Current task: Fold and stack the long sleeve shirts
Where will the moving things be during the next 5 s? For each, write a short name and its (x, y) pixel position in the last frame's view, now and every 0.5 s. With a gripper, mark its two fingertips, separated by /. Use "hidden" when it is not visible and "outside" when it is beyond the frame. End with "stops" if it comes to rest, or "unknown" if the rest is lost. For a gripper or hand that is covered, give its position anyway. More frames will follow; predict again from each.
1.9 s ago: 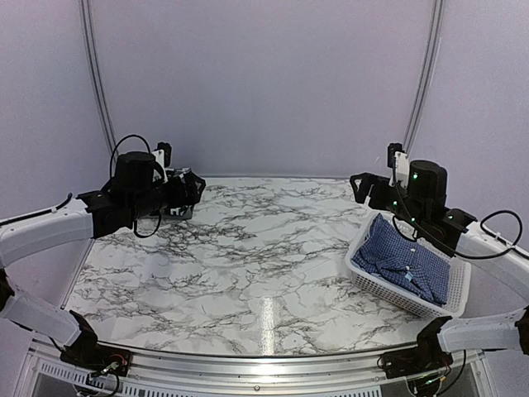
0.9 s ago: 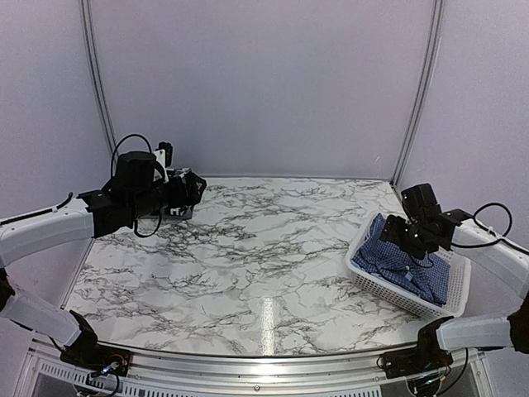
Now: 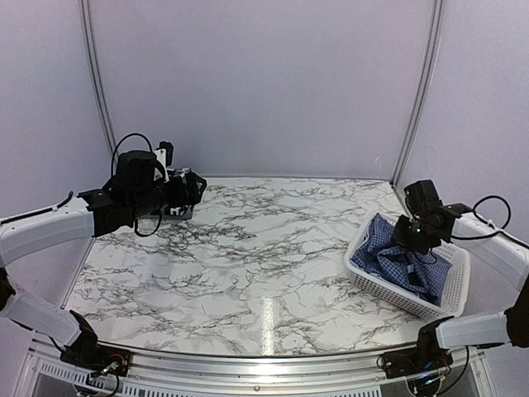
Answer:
dark blue checked shirt: (401, 260) (392, 201) (263, 155) (268, 222) (271, 256) (271, 256) (268, 255) (246, 249) (237, 252) (237, 247) (231, 232)
robot's left gripper: (176, 188)/(205, 183) (174, 181)/(204, 180) (182, 160)/(207, 167) (186, 166)/(209, 172) (226, 225)/(249, 229) (274, 241)/(304, 254) (270, 251)/(274, 252) (197, 214)/(197, 214) (193, 220)/(193, 220) (194, 217)/(194, 217) (175, 190)/(175, 190)
robot's right gripper: (402, 240)/(402, 240) (377, 146)/(377, 146) (285, 97)/(285, 97) (245, 151)/(250, 151) (283, 198)/(307, 196) (309, 220)/(331, 219) (303, 219)/(324, 219) (287, 233)/(307, 232) (263, 240)/(282, 237) (265, 241)/(271, 241) (285, 184)/(285, 184)

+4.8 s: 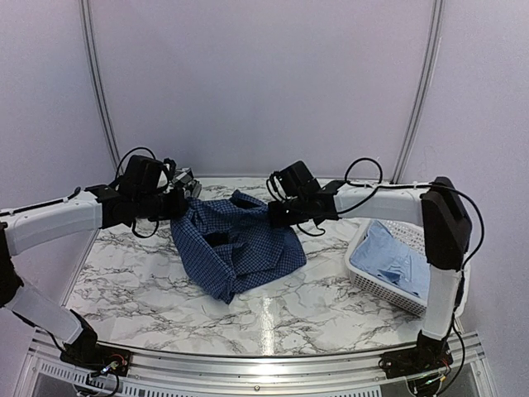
dark blue checked shirt: (236, 244) (220, 206) (217, 201) (215, 237) (215, 241) (215, 243) (224, 246) (267, 252) stops
robot's left gripper: (186, 204)/(186, 204) (153, 143)/(153, 143) (162, 127)/(162, 127) (167, 183)/(167, 183) (171, 191)/(171, 191) (177, 227)/(177, 227) (189, 242)/(189, 242) (216, 241)/(221, 239) (200, 230)/(211, 226) (196, 219)/(210, 216) (206, 218)/(220, 215)
robot's right gripper: (274, 216)/(274, 216) (307, 128)/(307, 128) (311, 101)/(311, 101) (276, 160)/(283, 159) (276, 220)/(295, 215) (264, 267)/(281, 261) (297, 248)/(297, 248) (317, 202)/(320, 202) (313, 208)/(330, 206) (325, 213)/(347, 215) (334, 207)/(355, 214)

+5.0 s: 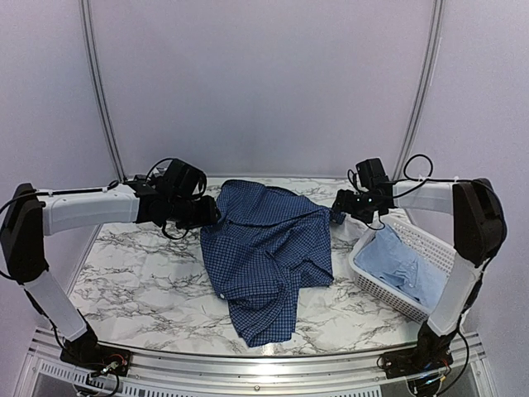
white plastic laundry basket: (411, 270) (411, 271) (413, 270) (420, 260) (426, 251) stops
light blue shirt: (399, 265) (400, 267) (402, 267) (410, 257) (415, 248) stops
robot's left gripper: (206, 218)/(220, 215) (207, 220)/(221, 218) (209, 221)/(222, 218) (209, 221)/(223, 218) (209, 221)/(223, 218) (209, 221)/(223, 219) (209, 221)/(223, 219) (209, 221)/(223, 219) (209, 220)/(223, 218) (210, 216)/(226, 214) (240, 189)/(260, 189)
robot's right gripper: (334, 207)/(354, 215) (309, 217)/(332, 219) (299, 271)/(324, 267) (326, 241)/(352, 243) (338, 221)/(359, 227) (328, 210)/(346, 217) (331, 207)/(343, 213) (331, 202)/(347, 211) (334, 206)/(346, 215) (333, 197)/(333, 197) (285, 159)/(285, 159)

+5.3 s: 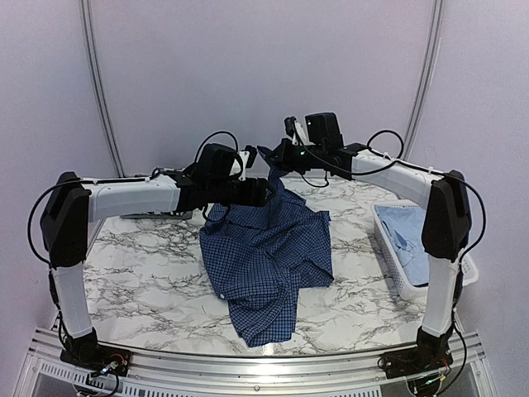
dark blue checked shirt: (264, 251) (264, 251) (263, 250) (259, 246) (256, 241) (272, 230) (284, 223) stops
robot's left gripper: (254, 191)/(274, 193) (266, 179)/(281, 180) (257, 168)/(257, 168) (200, 125)/(200, 125) (184, 125)/(184, 125) (160, 124)/(160, 124) (140, 138)/(140, 138) (137, 146)/(137, 146) (141, 147)/(141, 147) stops
robot's right gripper: (266, 159)/(266, 159) (261, 160)/(261, 160) (262, 158)/(274, 165) (311, 191)/(327, 196) (317, 227)/(327, 229) (336, 190)/(336, 190) (343, 193)/(343, 193) (337, 192)/(351, 192) (305, 211)/(318, 210) (297, 227)/(307, 225) (288, 224)/(288, 224)

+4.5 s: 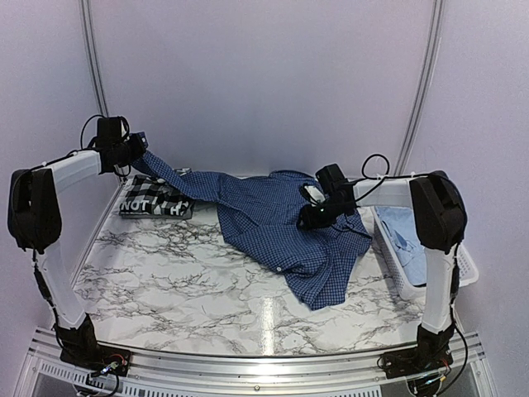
dark blue checked shirt: (284, 225) (282, 226) (278, 230) (272, 238) (271, 241) (271, 241) (269, 241) (262, 244) (258, 246) stops
robot's left gripper: (142, 147)/(142, 147) (142, 145)/(142, 145) (144, 138)/(144, 138) (144, 136)/(145, 136) (145, 138)/(146, 138) (146, 138)/(146, 138) (146, 138)/(146, 138) (145, 137)/(146, 136) (137, 143)/(156, 132) (138, 129)/(163, 118) (133, 171)/(154, 159)
robot's right gripper: (297, 227)/(307, 225) (288, 224)/(288, 224) (211, 270)/(211, 270) (188, 280)/(195, 271) (231, 276)/(242, 270) (246, 295)/(257, 290) (230, 289)/(230, 289) (159, 270)/(162, 269) (193, 271)/(209, 263) (275, 248)/(295, 245) (323, 256)/(345, 256)

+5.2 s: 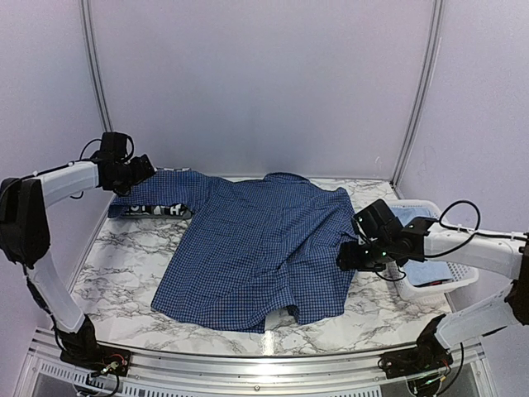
robot's left gripper: (131, 184)/(153, 169) (176, 190)/(198, 184) (204, 243)/(220, 241) (192, 266)/(208, 264) (191, 263)/(209, 262) (247, 249)/(267, 254) (333, 288)/(349, 298) (352, 287)/(367, 297) (346, 292)/(360, 301) (349, 306)/(349, 306) (352, 318)/(352, 318)
robot's right gripper: (338, 261)/(358, 262) (351, 265)/(367, 268) (346, 264)/(355, 268) (356, 223)/(356, 223) (377, 188)/(377, 188) (362, 182)/(362, 182) (357, 178)/(357, 178) (359, 174)/(359, 174) (360, 170)/(360, 170) (362, 164)/(362, 164) (379, 147)/(379, 147)

